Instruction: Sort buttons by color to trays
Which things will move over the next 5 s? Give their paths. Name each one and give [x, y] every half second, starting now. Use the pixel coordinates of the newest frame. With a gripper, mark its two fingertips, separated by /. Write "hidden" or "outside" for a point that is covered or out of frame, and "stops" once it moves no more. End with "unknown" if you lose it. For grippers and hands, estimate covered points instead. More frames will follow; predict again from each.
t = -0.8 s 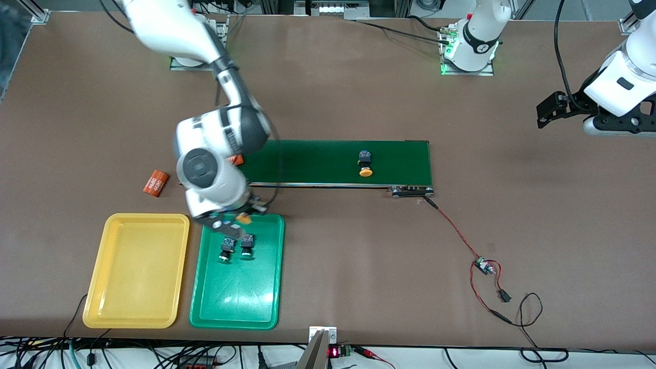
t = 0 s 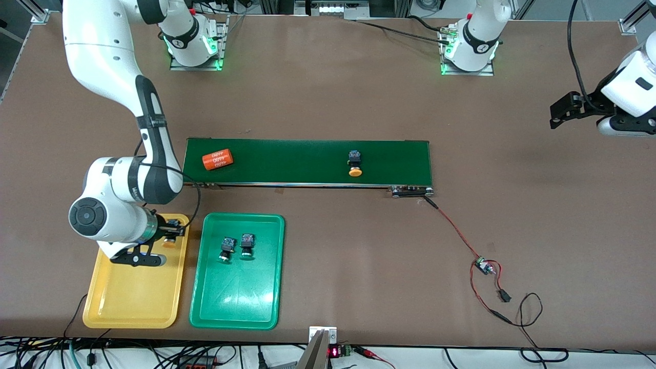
yellow push button with black body: [172, 231] [169, 246] stops
yellow push button with black body: [355, 163] [349, 163] [343, 163] [336, 163] [330, 163] [326, 163] hidden hidden hidden hidden [270, 192]
orange cylinder: [217, 159] [212, 159] [205, 159] [199, 159] [196, 159] hidden hidden [162, 161] [164, 154] [167, 144] [169, 138]
orange cylinder: hidden hidden hidden hidden [156, 182] [155, 183] [152, 183] [148, 184] [144, 184] stops
robot's left gripper: [552, 126]/[594, 128] [554, 125]/[597, 129] [553, 125]/[596, 129] [555, 129]/[599, 133] [554, 130]/[598, 134] [554, 131]/[597, 135] [554, 131]/[597, 135] [553, 131]/[597, 135] [552, 131]/[595, 135] [550, 131]/[594, 135] [551, 136]/[595, 141]
robot's right gripper: [166, 231]/[180, 233] [161, 246]/[174, 246] [152, 252]/[178, 251] [142, 235]/[175, 233] [191, 217]/[223, 217] [242, 196]/[274, 197] [286, 170]/[316, 170] [295, 169]/[323, 169] [299, 171]/[319, 172] [302, 176]/[314, 176] [261, 202]/[274, 205]

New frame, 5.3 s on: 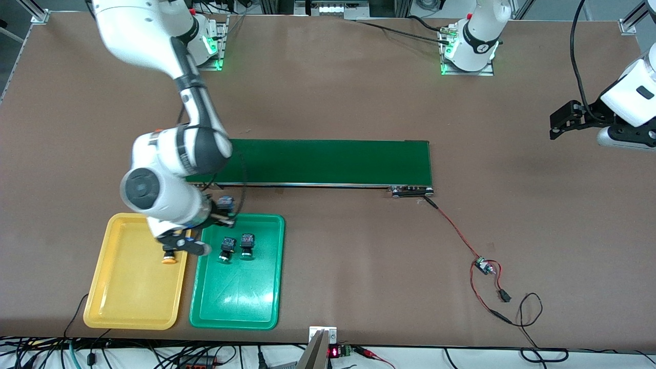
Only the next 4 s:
yellow push button with black body: [224, 208] [173, 216] [148, 233] [143, 239] stops
robot's right gripper: [218, 220]/[230, 224] [166, 229]/[179, 231] [143, 243]/[157, 242] [139, 252]/[152, 250] [127, 254]/[152, 250] [98, 246]/[134, 240] [78, 198]/[115, 195] [9, 158]/[45, 162] [17, 148]/[59, 151]

